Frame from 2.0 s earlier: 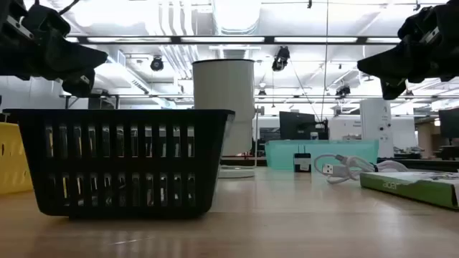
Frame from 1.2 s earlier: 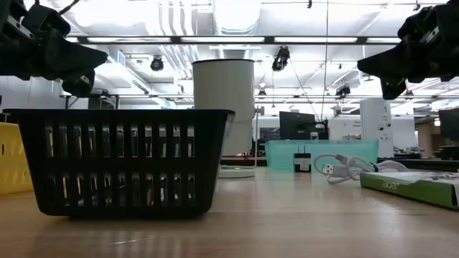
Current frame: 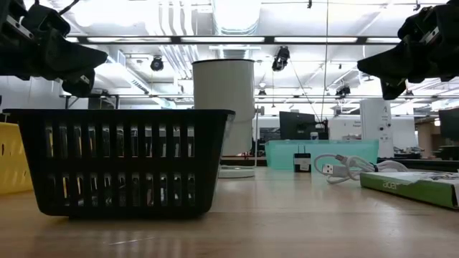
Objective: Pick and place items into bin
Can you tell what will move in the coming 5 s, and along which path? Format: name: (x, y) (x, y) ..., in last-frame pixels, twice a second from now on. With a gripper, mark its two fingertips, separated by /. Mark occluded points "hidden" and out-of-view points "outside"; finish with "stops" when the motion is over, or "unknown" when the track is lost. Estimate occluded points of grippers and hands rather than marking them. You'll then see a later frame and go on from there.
white coiled USB cable: (360, 169) (360, 169) (360, 169) (360, 169) (360, 169) (360, 169) (360, 169) (360, 169) (360, 169) (344, 146) (317, 108)
robot's left gripper: (103, 63)/(103, 63) (103, 64)/(103, 64) (103, 64)/(103, 64) (103, 64)/(103, 64) (105, 36)/(105, 36) (111, 11)/(106, 1) outside outside outside stops
robot's right gripper: (356, 67)/(356, 67) (356, 67)/(356, 67) (356, 67)/(356, 67) (356, 66)/(356, 67) (355, 51)/(355, 51) (351, 22)/(350, 27) (352, 32)/(348, 50) (366, 88)/(355, 102) (394, 158)/(374, 163) (391, 179)/(379, 180) (323, 112)/(323, 112)

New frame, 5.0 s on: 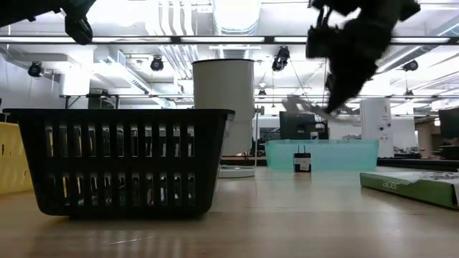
black wall charger: (302, 162) (302, 162) (302, 162) (302, 162) (302, 162) (302, 162) (302, 162) (302, 162) (300, 145) (289, 82) hidden
robot's right gripper: (323, 112)/(323, 112) (314, 106)/(315, 106) (302, 101)/(309, 105) (288, 69)/(286, 75) (300, 127)/(294, 132) (296, 139)/(292, 142) (300, 152)/(295, 149) (303, 167)/(299, 164) (298, 153)/(298, 153) (281, 43)/(281, 53) outside

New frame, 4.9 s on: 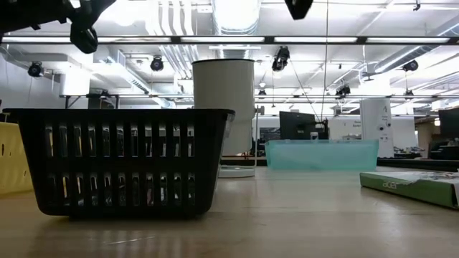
black slotted basket: (123, 162) (123, 162) (126, 162) (134, 162) (143, 161) stops
robot's left gripper: outside outside (121, 2)/outside (121, 2)/outside (132, 12)/outside (147, 79)/(141, 64) (138, 122)/(128, 114) (143, 154)/(127, 152) (149, 149)/(135, 146) (148, 157)/(142, 158) (178, 58)/(166, 43)
robot's right gripper: outside outside (190, 8)/(188, 29) outside/(185, 35) outside/(207, 14) outside/(230, 0) outside outside/(231, 4) stops

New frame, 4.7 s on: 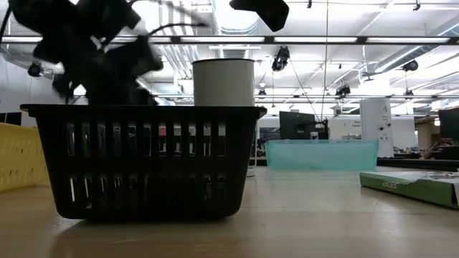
black bundled cable: hidden hidden hidden hidden hidden hidden (166, 20) (179, 11) (204, 3) hidden hidden
robot's left gripper: (162, 133)/(156, 130) (169, 60)/(151, 45) (177, 106)/(152, 86) (163, 92)/(155, 81) (103, 152)/(105, 149) (87, 170)/(88, 170) (146, 81)/(146, 81) outside outside outside outside
robot's right gripper: outside/(231, 5) outside/(230, 5) outside/(232, 8) outside/(232, 9) outside/(230, 12) outside/(230, 12) outside/(229, 12) outside outside outside outside

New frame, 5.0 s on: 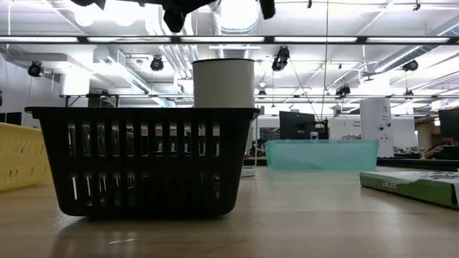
robot's left gripper: outside (205, 25)/(208, 10) (196, 61)/(201, 48) (194, 93)/(199, 82) (187, 128)/(190, 123) (179, 146)/(179, 145) (178, 161)/(177, 162) (172, 157)/(172, 157) (191, 91)/(191, 91) (217, 42)/(217, 42) (227, 36)/(227, 36)
robot's right gripper: outside (266, 58)/(266, 59) (298, 93)/(299, 93) (296, 97)/(302, 97) (297, 92)/(303, 93) (297, 91)/(303, 92) (297, 91)/(303, 92) (297, 91)/(303, 92) (264, 63)/(269, 70) (244, 11)/(247, 20) (238, 18)/(243, 30)

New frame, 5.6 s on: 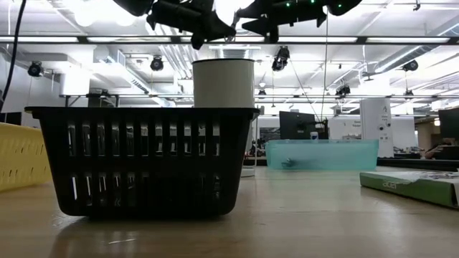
yellow slotted basket: (22, 157) (22, 157) (22, 157) (22, 157) (22, 157) (22, 157) (22, 157) (22, 157) (22, 157) (22, 152) (22, 145)
grey bundled cable: (233, 27) (245, 44) (257, 61) (264, 72) hidden hidden hidden hidden hidden hidden hidden
robot's left gripper: (231, 29)/(231, 29) (232, 27)/(232, 27) (229, 34)/(233, 25) (209, 62)/(214, 49) (202, 63)/(206, 48) (202, 33)/(201, 8) outside outside outside outside outside
robot's right gripper: (237, 17)/(241, 26) (238, 18)/(240, 22) (245, 31)/(245, 31) (290, 92)/(290, 92) (305, 99)/(306, 100) (304, 98)/(309, 101) (296, 93)/(301, 96) (285, 86)/(289, 90) (281, 84)/(284, 87) stops

